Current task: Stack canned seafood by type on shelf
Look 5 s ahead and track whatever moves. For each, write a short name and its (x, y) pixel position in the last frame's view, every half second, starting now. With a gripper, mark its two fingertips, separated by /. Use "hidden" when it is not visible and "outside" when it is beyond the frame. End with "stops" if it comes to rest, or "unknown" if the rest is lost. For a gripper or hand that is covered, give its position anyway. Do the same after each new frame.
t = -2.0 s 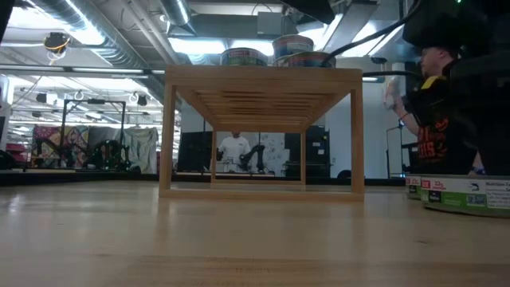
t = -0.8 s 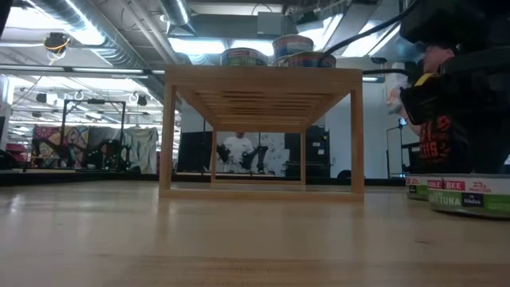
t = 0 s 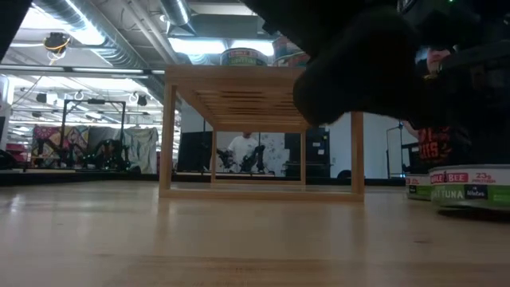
green-label tuna can: (482, 187) (480, 186) (485, 177) (490, 169) (492, 158) (490, 144) (472, 107) (454, 70) (437, 33) (361, 31) (286, 29)
robot's left gripper: (431, 96)/(442, 119) (462, 116)/(472, 145) (475, 165)/(479, 210) (485, 154)/(490, 201) (486, 145)/(485, 196) (474, 136)/(473, 184) (481, 143)/(480, 174) (481, 102)/(484, 135) (411, 12)/(414, 35) outside outside
robot's right gripper: (499, 185)/(499, 185) (495, 182)/(495, 182) (503, 181)/(503, 181) (508, 186)/(508, 186) outside outside (504, 172)/(507, 180) outside (457, 34)/(456, 57) (450, 39)/(449, 57) (433, 62)/(433, 76)

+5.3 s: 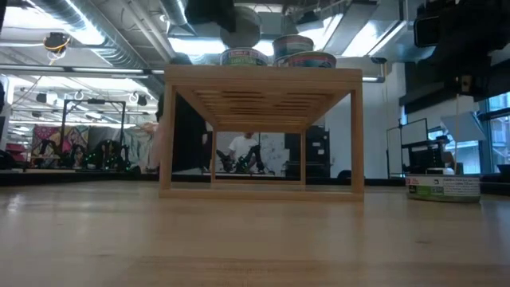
green-label tuna can: (241, 27) (239, 48) (238, 56) (239, 58) (240, 58) (240, 58) hidden hidden hidden hidden hidden
robot's left gripper: (237, 21)/(235, 30) (239, 50)/(236, 57) (240, 59)/(236, 67) (244, 59)/(238, 68) (242, 55)/(236, 67) (232, 61)/(223, 72) (232, 63)/(225, 74) (236, 61)/(230, 72) (222, 47)/(215, 57) (201, 33)/(197, 40) (199, 15)/(194, 21)
robot's right gripper: (433, 62)/(433, 76) (432, 62)/(432, 77) (434, 65)/(434, 79) (434, 65)/(434, 79) (434, 65)/(435, 79) (434, 65)/(435, 79) (434, 65)/(435, 79) (434, 65)/(435, 79) (443, 67)/(443, 82) (446, 86)/(447, 98) (458, 113)/(458, 123)

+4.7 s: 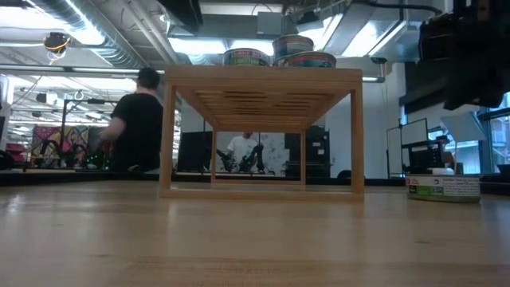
green-label tuna can: (443, 188) (443, 188) (443, 188) (443, 188) (443, 188) (443, 188) (449, 187) (460, 186) (471, 184) (480, 178) (489, 169)
robot's left gripper: (201, 26)/(197, 33) (196, 11)/(193, 14) (193, 4)/(189, 6) (192, 2)/(188, 4) (192, 2)/(188, 4) (192, 2)/(188, 4) (193, 2)/(190, 2) (194, 1)/(191, 2) (194, 1)/(192, 1) outside outside
robot's right gripper: (450, 93)/(450, 104) (449, 129)/(450, 136) (440, 138)/(442, 144) (431, 147)/(435, 152) (438, 150)/(447, 158) (454, 160)/(456, 165) (457, 176)/(461, 183) (460, 184)/(461, 194) (477, 188)/(477, 191) (508, 193)/(508, 193) (508, 198)/(508, 198)

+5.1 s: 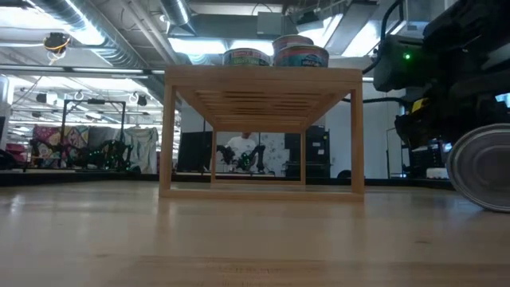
robot's left gripper: outside (361, 33)/(376, 39) (450, 62)/(492, 65) (460, 92)/(507, 97) (460, 99)/(507, 107) (463, 98)/outside (465, 99)/outside (470, 94)/outside (468, 40)/outside (461, 42)/(506, 51) (459, 47)/(504, 55)
robot's right gripper: (508, 198)/(508, 198) (508, 196)/(508, 197) (508, 196)/(508, 196) (493, 191)/(493, 191) (484, 195)/(484, 195) outside outside (490, 88)/(490, 89) (491, 38)/(491, 45) (481, 28)/(487, 70) outside/(489, 71)

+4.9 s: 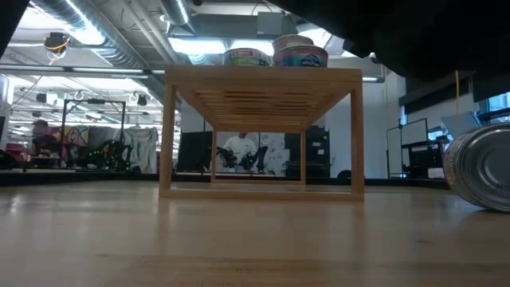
green-label tuna can: (491, 167) (491, 167) (491, 167) (491, 167) (490, 166) (446, 102) (378, 21) (318, 15) (267, 9) (257, 17) (252, 29)
blue and red seafood can: (301, 59) (301, 59) (301, 59) (301, 59) (301, 59) (301, 59) (301, 59) (301, 59) (301, 59) (296, 60) (290, 61)
robot's left gripper: (459, 47)/(504, 56) (458, 47)/(504, 55) (458, 48)/(504, 56) (457, 51)/(502, 59) (457, 51)/(501, 60) (407, 21)/(433, 26) outside outside outside outside outside
robot's right gripper: outside/(487, 61) outside/(501, 109) outside/(493, 133) outside/(501, 165) outside outside/(487, 139) outside/(384, 3) outside (274, 12)/(274, 2) (261, 20)/(260, 10) (258, 44)/(256, 32)

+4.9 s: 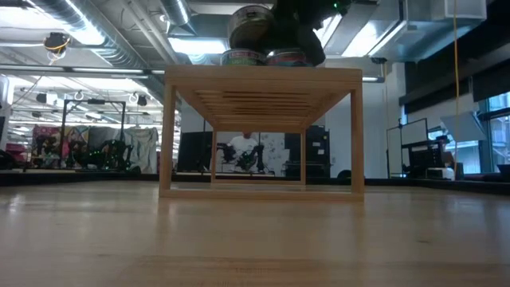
green-label tuna can: (252, 29) (251, 29) (250, 29) (253, 31) (256, 34) (256, 34) (254, 33) (252, 34) (250, 36) stops
robot's left gripper: outside (259, 2)/(259, 2) (256, 8)/(256, 8) (254, 19)/(254, 19) (256, 24)/(256, 24) (267, 13)/(267, 13) (269, 13)/(270, 13) (269, 15)/(270, 15) (269, 19)/(269, 19) (268, 18)/(268, 18) (257, 27)/(257, 27)

